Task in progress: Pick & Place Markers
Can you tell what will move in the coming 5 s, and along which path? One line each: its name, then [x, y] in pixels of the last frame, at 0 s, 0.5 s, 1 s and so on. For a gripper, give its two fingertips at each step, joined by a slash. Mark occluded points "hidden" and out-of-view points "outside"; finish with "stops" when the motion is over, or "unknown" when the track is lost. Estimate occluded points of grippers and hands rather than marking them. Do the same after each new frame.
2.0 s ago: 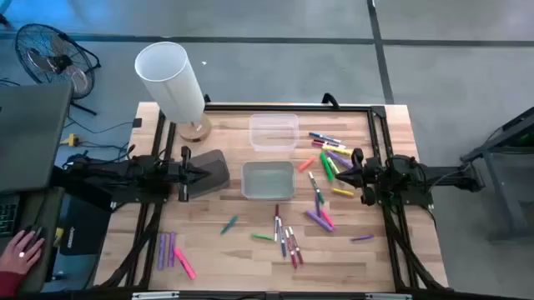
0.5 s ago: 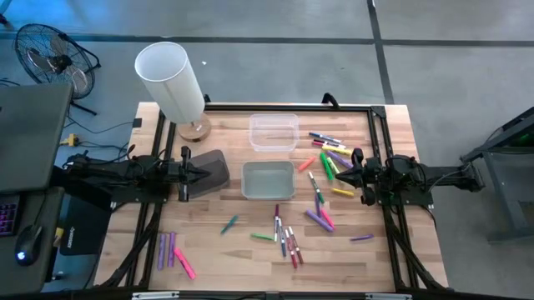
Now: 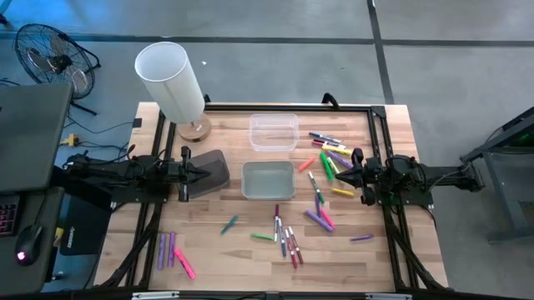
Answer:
robot's left gripper: [211, 176]/[211, 176] [211, 176]/[211, 176] [209, 174]/[209, 174] [226, 166]/[226, 166] [229, 192]/[229, 192] [228, 218]/[228, 218] [225, 221]/[228, 224] [228, 221]/[233, 227] [229, 224]/[230, 225] [232, 216]/[233, 217] [211, 177]/[212, 178]

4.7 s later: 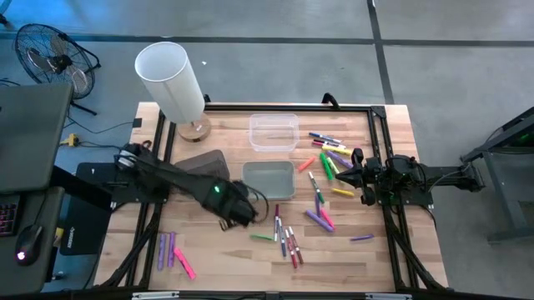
robot's left gripper: [223, 194]/[224, 196] [206, 175]/[207, 177] [206, 171]/[207, 174] [206, 174]/[208, 178] [210, 184]/[217, 189] [236, 179]/[242, 185] [238, 181]/[239, 181] [216, 175]/[216, 175] [217, 171]/[217, 171] [217, 165]/[217, 165] [217, 165]/[217, 165]
robot's right gripper: [336, 177]/[336, 177] [336, 177]/[336, 177] [336, 177]/[336, 177] [336, 177]/[336, 177] [336, 177]/[336, 177] [336, 178]/[336, 178] [331, 159]/[331, 159] [328, 150]/[329, 149] [328, 127]/[331, 123] [320, 135]/[322, 131] [315, 134]/[317, 130]

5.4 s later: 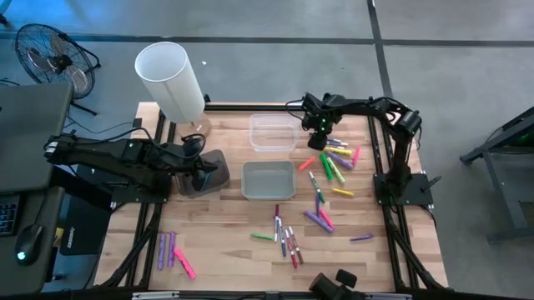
blue and white marker: [325, 137] [325, 139] [328, 131] [293, 123] [276, 130] [278, 138] [279, 140] stops
robot's left gripper: [217, 167]/[217, 167] [217, 167]/[217, 167] [217, 167]/[217, 167] [217, 167]/[217, 167] [217, 170]/[217, 170] [216, 160]/[219, 167] [225, 168]/[230, 175] [218, 214]/[224, 221] [193, 250]/[195, 255] [189, 255]/[189, 256] [187, 252]/[184, 260]
robot's right gripper: [319, 140]/[321, 136] [321, 141]/[321, 140] [321, 128]/[322, 128] [279, 112]/[280, 111] [270, 130]/[271, 125] [294, 135]/[294, 135] [326, 171]/[326, 171] [332, 183]/[332, 183] [330, 184]/[330, 184] [329, 182]/[329, 182] [329, 177]/[329, 177]

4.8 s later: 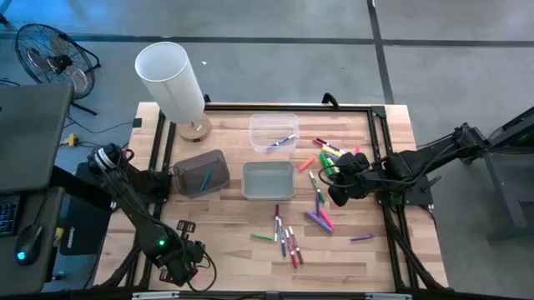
robot's left gripper: [186, 254]/[185, 256] [187, 255]/[179, 268] [187, 252]/[182, 260] [202, 248]/[201, 251] [258, 198]/[258, 201] [269, 174]/[269, 182] [262, 176]/[262, 177] [225, 172]/[225, 172] [217, 164]/[217, 164] [218, 157]/[218, 157] [217, 151]/[217, 151]
robot's right gripper: [329, 178]/[329, 178] [329, 177]/[329, 177] [330, 177]/[330, 177] [330, 181]/[330, 181] [330, 185]/[331, 185] [333, 192]/[333, 192] [330, 190]/[330, 189] [318, 169]/[318, 169] [301, 136]/[301, 136] [328, 132]/[330, 129] [328, 140]/[331, 135]

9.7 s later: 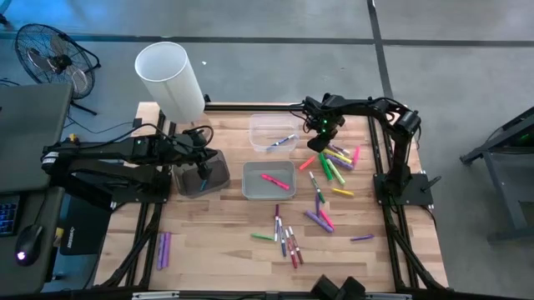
black and white marker: [335, 146] [337, 142] [339, 138] [346, 130] [354, 124] [355, 124] hidden hidden hidden [278, 129] [277, 127]
robot's left gripper: [217, 152]/[217, 152] [217, 152]/[217, 152] [217, 152]/[217, 152] [218, 154]/[218, 154] [218, 153]/[218, 153] [217, 153]/[217, 153] [217, 153]/[217, 153] [217, 152]/[217, 152] [218, 154]/[218, 155] [215, 148]/[220, 156] [229, 166]/[232, 176]
robot's right gripper: [322, 145]/[324, 142] [323, 144]/[324, 143] [322, 142]/[323, 141] [325, 140]/[325, 139] [338, 123]/[344, 120] [347, 124]/[353, 120] [344, 125]/[345, 125] [305, 102]/[305, 102] [268, 117]/[269, 115] [289, 130]/[293, 125] [315, 169]/[317, 167]

